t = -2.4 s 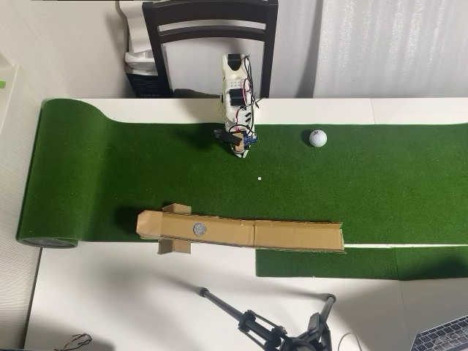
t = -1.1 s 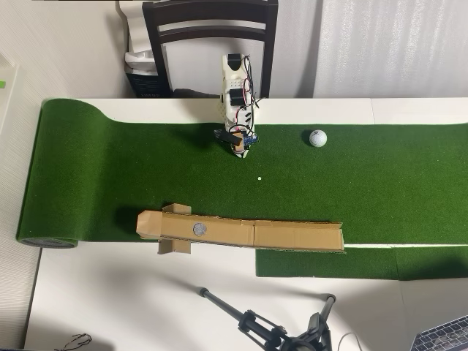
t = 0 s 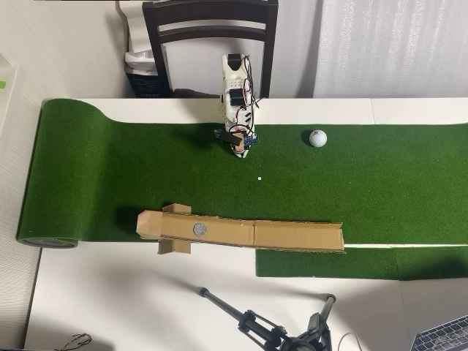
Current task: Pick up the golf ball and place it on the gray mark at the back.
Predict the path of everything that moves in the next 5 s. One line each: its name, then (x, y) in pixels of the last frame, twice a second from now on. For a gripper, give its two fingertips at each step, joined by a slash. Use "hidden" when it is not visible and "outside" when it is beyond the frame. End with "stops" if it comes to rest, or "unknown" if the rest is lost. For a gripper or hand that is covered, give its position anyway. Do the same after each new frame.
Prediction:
gripper: (243, 158)/(243, 158) (242, 158)/(242, 158) (245, 158)/(223, 160) (248, 156)/(216, 164) (265, 151)/(233, 161) (269, 148)/(235, 159) (281, 146)/(249, 162) (302, 143)/(273, 165) (307, 135)/(282, 159) (316, 118)/(292, 142) (333, 112)/(310, 136)

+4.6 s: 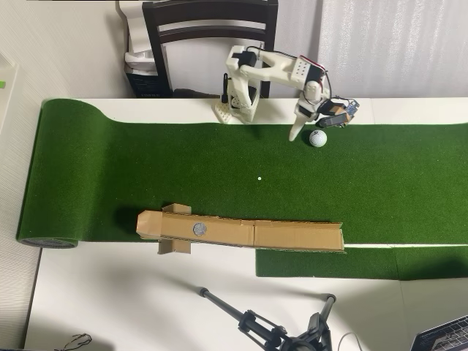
gripper: (317, 119)/(293, 142) (336, 113)/(313, 137) (336, 117)/(313, 140) (333, 122)/(309, 143) (330, 118)/(304, 137) (335, 123)/(310, 140) (328, 128)/(301, 142) (328, 129)/(301, 143) (336, 128)/(308, 143) (333, 135)/(304, 148) (333, 135)/(304, 148)

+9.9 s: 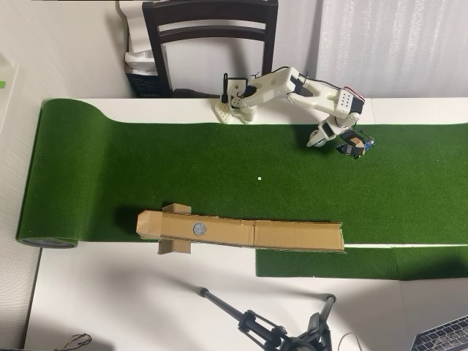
white golf ball: (318, 138) (318, 140) (319, 141) (317, 146) hidden hidden (246, 201) (207, 210) (206, 224) (210, 231) (210, 229)
gripper: (327, 136)/(310, 144) (326, 137)/(311, 143) (326, 137)/(312, 143) (323, 149)/(307, 154) (325, 163)/(305, 162) (291, 191)/(272, 184) (262, 206)/(240, 205) (219, 217)/(197, 215) (217, 234)/(194, 232) (220, 239)/(198, 239) (223, 234)/(201, 235)

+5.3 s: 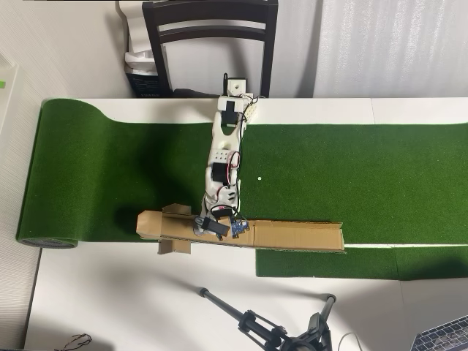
white golf ball: (209, 227) (205, 227) (205, 227) hidden (309, 237) (394, 244) (443, 242) (454, 242) stops
gripper: (224, 231)/(203, 233) (220, 231)/(199, 232) (219, 230)/(199, 232) (219, 229)/(183, 231) (219, 229)/(182, 231) (235, 221)/(192, 223) (237, 174)/(190, 175) (224, 117)/(176, 108) (229, 102)/(190, 93) (236, 144)/(199, 141) (246, 161)/(211, 164)

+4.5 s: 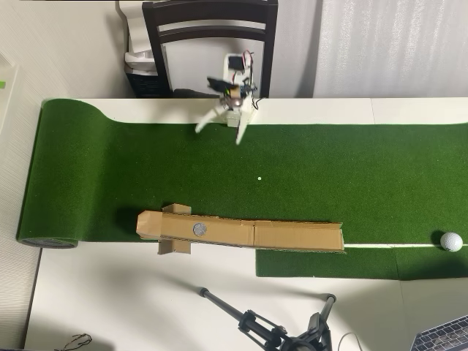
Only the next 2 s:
gripper: (236, 144)/(199, 141) (246, 161)/(211, 164) (244, 153)/(211, 154) (244, 152)/(218, 152) (244, 157)/(237, 157)

